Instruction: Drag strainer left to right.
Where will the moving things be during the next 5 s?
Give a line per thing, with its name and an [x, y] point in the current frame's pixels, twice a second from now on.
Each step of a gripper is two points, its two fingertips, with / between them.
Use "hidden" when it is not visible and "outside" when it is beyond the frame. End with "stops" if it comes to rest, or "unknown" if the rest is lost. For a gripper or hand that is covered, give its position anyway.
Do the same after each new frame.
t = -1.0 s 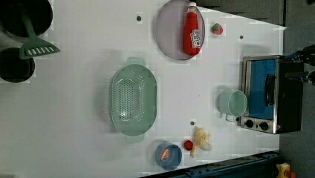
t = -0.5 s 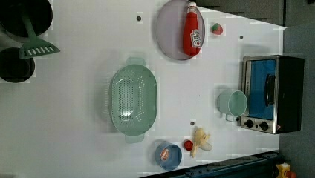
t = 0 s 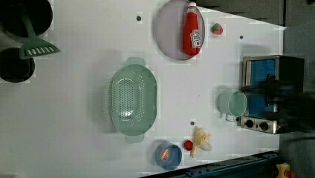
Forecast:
green oval strainer: [134, 100] [134, 100] [134, 100] [134, 100] [134, 100] [142, 98] [153, 96] [173, 98] [188, 95] [204, 92] [212, 92]
black robot gripper: [239, 89]/[259, 115] [170, 101]/[188, 124] [144, 86]/[153, 111] [133, 81]/[137, 106] [136, 86]/[140, 109] [143, 87]/[146, 109] [157, 83]/[159, 104] [174, 88]/[175, 109] [189, 85]/[189, 105] [204, 83]/[204, 102] [212, 82]/[213, 101]

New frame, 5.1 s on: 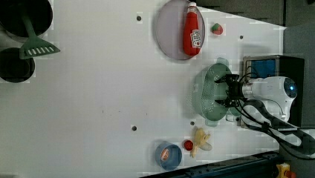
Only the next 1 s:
black robot gripper: [214, 82]/[215, 101] [227, 79]/[231, 100] [259, 65]/[267, 90]

